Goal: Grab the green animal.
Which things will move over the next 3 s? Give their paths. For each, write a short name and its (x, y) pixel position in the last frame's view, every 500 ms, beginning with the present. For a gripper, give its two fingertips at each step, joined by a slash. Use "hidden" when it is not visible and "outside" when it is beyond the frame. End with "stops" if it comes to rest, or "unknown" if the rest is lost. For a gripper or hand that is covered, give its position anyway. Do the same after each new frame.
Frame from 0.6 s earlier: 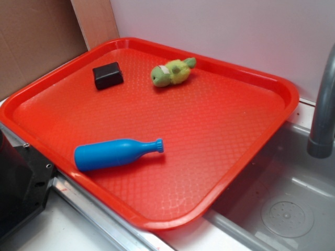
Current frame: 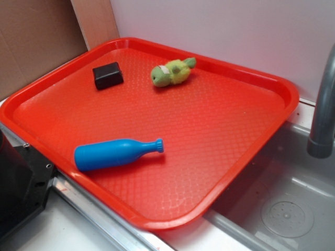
green plush animal: (173, 73) (173, 73) (173, 73) (172, 71) (171, 70) (158, 59) (145, 49)
robot's right gripper: outside outside/(71, 3) (101, 24)/(128, 30) (131, 52)/(157, 62) (156, 67)/(179, 78) (158, 71)/(175, 77) (123, 38)/(142, 43)

